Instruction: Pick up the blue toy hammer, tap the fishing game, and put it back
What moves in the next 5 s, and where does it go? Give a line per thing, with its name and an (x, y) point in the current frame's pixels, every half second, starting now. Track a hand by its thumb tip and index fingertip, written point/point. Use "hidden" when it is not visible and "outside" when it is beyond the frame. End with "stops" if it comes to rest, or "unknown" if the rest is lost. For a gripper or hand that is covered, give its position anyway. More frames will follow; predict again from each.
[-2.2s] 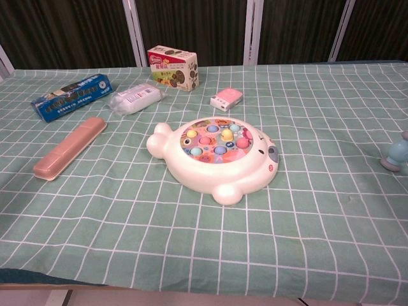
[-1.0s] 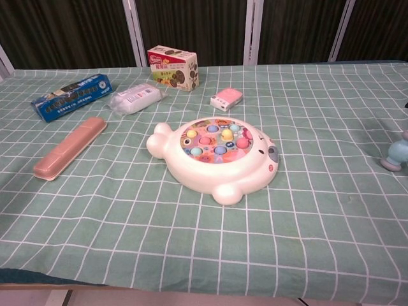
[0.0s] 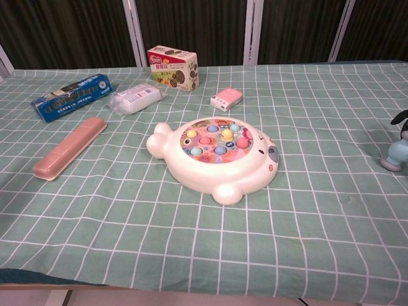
blue toy hammer: (402, 152) (402, 152) (402, 152) (402, 153) (402, 153) (402, 152) (401, 147) (384, 121) (323, 81) (265, 73) (263, 93)
right robot hand: (407, 164)/(391, 124) (407, 166)/(391, 126) (407, 166)/(391, 126) (407, 165)/(392, 128) (407, 164)/(397, 134) (407, 162)/(403, 139) (407, 157)/(402, 134) (385, 131)/(380, 104) (316, 91)/(309, 62) (260, 82)/(245, 56) (258, 102)/(241, 78)

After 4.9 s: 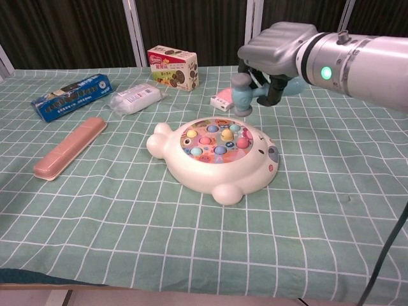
blue toy hammer: (263, 92) (260, 101) (251, 113) (258, 106) (267, 114) (282, 115) (318, 114) (346, 140) (346, 148) (353, 150) (360, 151)
right robot hand: (258, 100)/(241, 76) (255, 110)/(239, 86) (246, 120)/(230, 98) (253, 113)/(236, 89) (263, 121)/(246, 99) (278, 123)/(262, 99) (313, 123)/(303, 96) (341, 148)/(332, 124) (339, 155)/(332, 132) (341, 157)/(336, 136) (359, 161)/(342, 139)

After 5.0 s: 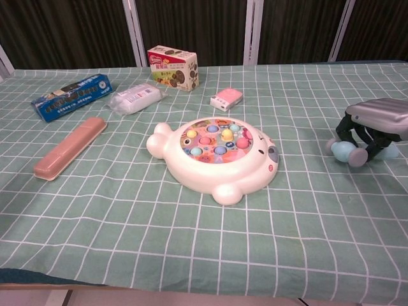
blue toy hammer: (360, 151) (360, 150) (363, 145) (364, 141) (363, 138) (364, 139) (367, 143) stops
right robot hand: (359, 161)/(342, 139) (361, 159)/(347, 143) (363, 154)/(344, 134) (353, 150)/(334, 122) (353, 151)/(334, 122) (357, 153)/(335, 123) (363, 159)/(338, 128) (365, 160)/(340, 129) (367, 164)/(339, 131) (370, 163)/(342, 130) (377, 154)/(347, 115)

